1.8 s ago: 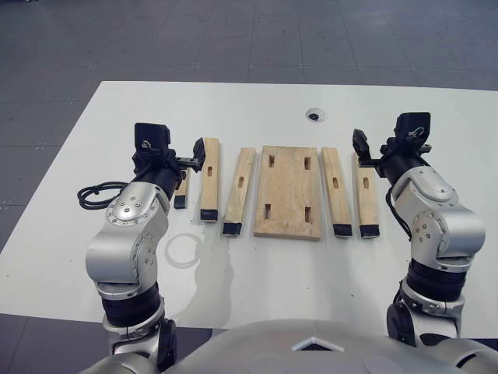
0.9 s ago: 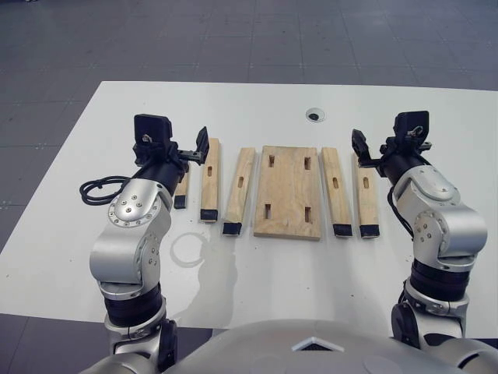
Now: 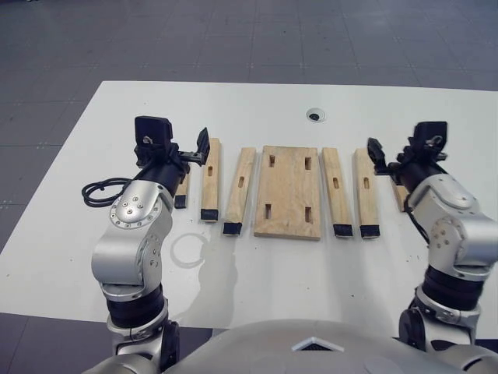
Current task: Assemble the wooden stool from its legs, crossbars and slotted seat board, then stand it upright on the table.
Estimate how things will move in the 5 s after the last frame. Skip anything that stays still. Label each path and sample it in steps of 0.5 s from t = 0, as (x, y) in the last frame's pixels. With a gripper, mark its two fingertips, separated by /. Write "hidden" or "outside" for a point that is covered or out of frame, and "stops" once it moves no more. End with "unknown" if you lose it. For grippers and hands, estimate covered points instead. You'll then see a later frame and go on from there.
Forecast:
short wooden crossbar with taped ends: (401, 189) (401, 189) (402, 190) (406, 177) (406, 122) (334, 95) (276, 76) (269, 88) (263, 100) (259, 110) (210, 130)
left gripper: (157, 128)/(206, 128) (153, 130)/(202, 130) (152, 120)/(203, 119) (157, 112)/(207, 111) (186, 113)/(226, 110) (224, 99)/(247, 78) (254, 88)/(264, 54) (254, 90)/(263, 65) (254, 92)/(261, 75) (255, 95)/(263, 86) (202, 116)/(212, 111)
right gripper: (370, 139)/(417, 137) (388, 196)/(426, 200) (395, 200)/(421, 202) (404, 192)/(421, 191) (402, 140)/(420, 139) (336, 122)/(355, 116) (283, 109)/(302, 100) (278, 119)/(296, 109) (274, 128)/(290, 118) (273, 137)/(288, 125) (298, 123)/(329, 109)

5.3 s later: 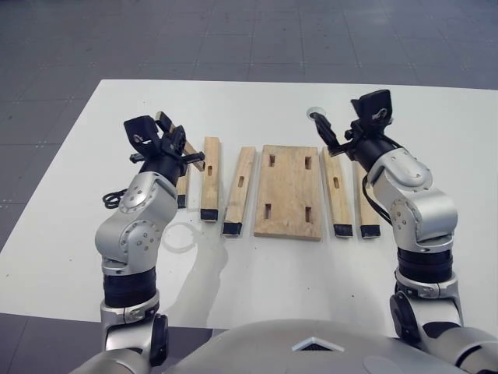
short wooden crossbar with taped ends: (181, 142) (193, 150) (195, 149) (195, 154) (195, 159) (190, 161) (189, 165) (190, 164) (186, 168) (186, 176) (185, 181)
slotted wooden stool leg: (210, 179) (210, 179) (209, 178) (209, 182) (210, 185) (208, 188) (206, 192) (205, 192) (201, 194) (200, 200) (200, 202)
left gripper: (170, 129)/(182, 125) (184, 137)/(195, 136) (187, 136)/(197, 134) (188, 141)/(197, 138) (188, 144)/(197, 142) (183, 146)/(192, 145) (181, 150)/(190, 148) (183, 150)/(192, 148) (178, 153)/(187, 151) (178, 161)/(187, 160) (176, 167)/(186, 164)
right gripper: (313, 114)/(353, 100) (337, 110)/(381, 104) (333, 114)/(377, 108) (333, 114)/(377, 108) (333, 114)/(377, 108) (332, 114)/(377, 108) (332, 114)/(376, 108) (331, 114)/(375, 109) (330, 115)/(374, 109) stops

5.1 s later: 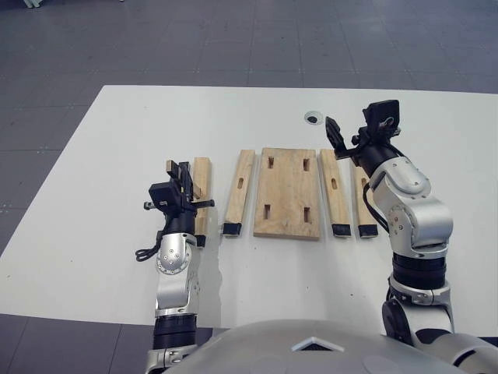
short wooden crossbar with taped ends: (184, 182) (187, 174) (191, 166) (195, 167) (198, 168) (198, 168) (199, 168) (200, 169) stops
slotted wooden stool leg: (200, 202) (201, 197) (204, 191) (208, 193) (212, 194) stops
left gripper: (176, 168)/(185, 165) (178, 160)/(188, 158) (182, 152)/(191, 150) (186, 160)/(200, 159) (184, 162)/(206, 161) (169, 124)/(199, 122) (152, 83)/(187, 80) (124, 37)/(161, 31) (128, 86)/(166, 81) (180, 257)/(216, 260) (188, 235)/(222, 238)
right gripper: (327, 117)/(370, 110) (328, 115)/(372, 109) (328, 111)/(373, 104) (327, 111)/(372, 104) (327, 110)/(371, 104) (326, 111)/(370, 105) (326, 112)/(369, 106) (328, 114)/(371, 109) (332, 119)/(375, 116) (338, 130)/(381, 127) (336, 130)/(379, 126)

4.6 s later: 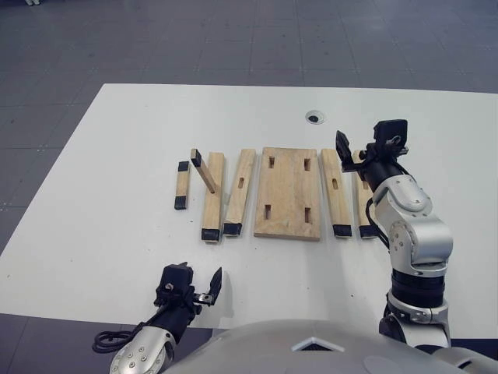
short wooden crossbar with taped ends: (204, 171) (202, 171) (199, 169) (191, 169) hidden hidden (297, 2) (295, 2) (297, 3) (309, 4) (320, 4)
short wooden crossbar with taped ends: (182, 185) (182, 185) (182, 185) (182, 185) (166, 182) (160, 181) stops
slotted wooden stool leg: (213, 196) (213, 196) (212, 194) (206, 194) (246, 60) (243, 3) (275, 17) (314, 36) (328, 46) (338, 49) (349, 52)
left gripper: (185, 263)/(221, 267) (189, 228)/(222, 231) (195, 210)/(219, 210) (191, 212)/(211, 211) (232, 87)/(245, 83) (236, 22)/(246, 16) (258, 46)/(269, 42) (281, 83)/(293, 80) (279, 107)/(292, 109) (263, 136)/(280, 148) (248, 165)/(268, 187)
right gripper: (338, 131)/(381, 128) (335, 130)/(378, 125) (334, 120)/(377, 115) (343, 90)/(387, 89) (306, 26)/(334, 25) (289, 5)/(304, 0) (280, 7)/(305, 0) (283, 16)/(307, 7) (296, 25)/(309, 15) (310, 26)/(319, 19) (323, 28)/(330, 23)

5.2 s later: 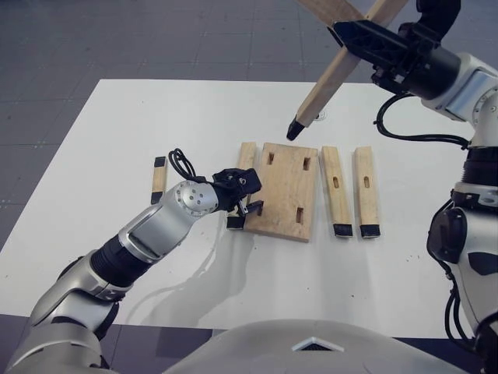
short wooden crossbar with taped ends: (324, 5) (303, 55) (289, 122) (281, 136) (285, 135) (289, 134) (288, 133) (289, 133) (291, 134) (294, 137) (293, 139)
slotted wooden stool leg: (353, 53) (352, 65) (329, 123) (321, 137) (325, 136) (328, 136) (328, 134) (329, 134) (331, 136) (334, 139) (333, 140)
slotted wooden seat board: (284, 192) (273, 202) (271, 204) (267, 204) (269, 205) (270, 206) (271, 205) (272, 206) (272, 207) (272, 209) (274, 211)
left gripper: (242, 176)/(263, 203) (237, 188)/(250, 213) (236, 188)/(247, 213) (233, 187)/(242, 213) (234, 187)/(244, 213) (235, 188)/(246, 214) (236, 188)/(247, 214) (236, 188)/(247, 214) (236, 188)/(248, 214) (236, 188)/(248, 215) (230, 195)/(248, 220)
right gripper: (328, 28)/(334, 25) (325, 71)/(313, 81) (313, 127)/(299, 140) (303, 138)/(291, 155) (305, 143)/(295, 158) (306, 148)/(298, 161) (329, 144)/(314, 162) outside outside outside (365, 19)/(382, 17)

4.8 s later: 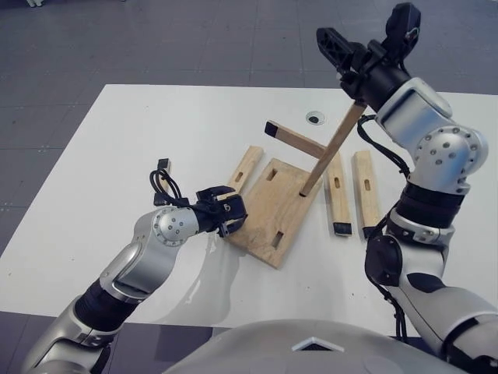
short wooden crossbar with taped ends: (296, 140) (287, 136) (285, 136) stops
slotted wooden stool leg: (336, 143) (328, 135) (326, 133) (323, 131) stops
slotted wooden stool leg: (368, 195) (368, 195) (380, 180) (391, 166) (416, 49) (354, 10) (296, 38) (267, 54) (256, 51) (212, 62) (211, 48)
left gripper: (235, 189)/(247, 216) (222, 203)/(251, 225) (225, 178)/(255, 198) (227, 153)/(260, 172) (257, 99)/(274, 100) (299, 29)/(312, 15) (318, 18)/(331, 0) (301, 53)/(314, 38) (284, 56)/(296, 42) (232, 57)/(244, 41) (233, 41)/(244, 24)
right gripper: (318, 31)/(330, 29) (436, 0)/(459, 0) (418, 72)/(442, 72) (401, 145)/(424, 145) (409, 55)/(427, 55) (340, 32)/(356, 44) (307, 83)/(307, 109) (305, 104)/(298, 134) (309, 96)/(304, 129) (343, 159)/(318, 175) (322, 195)/(296, 221)

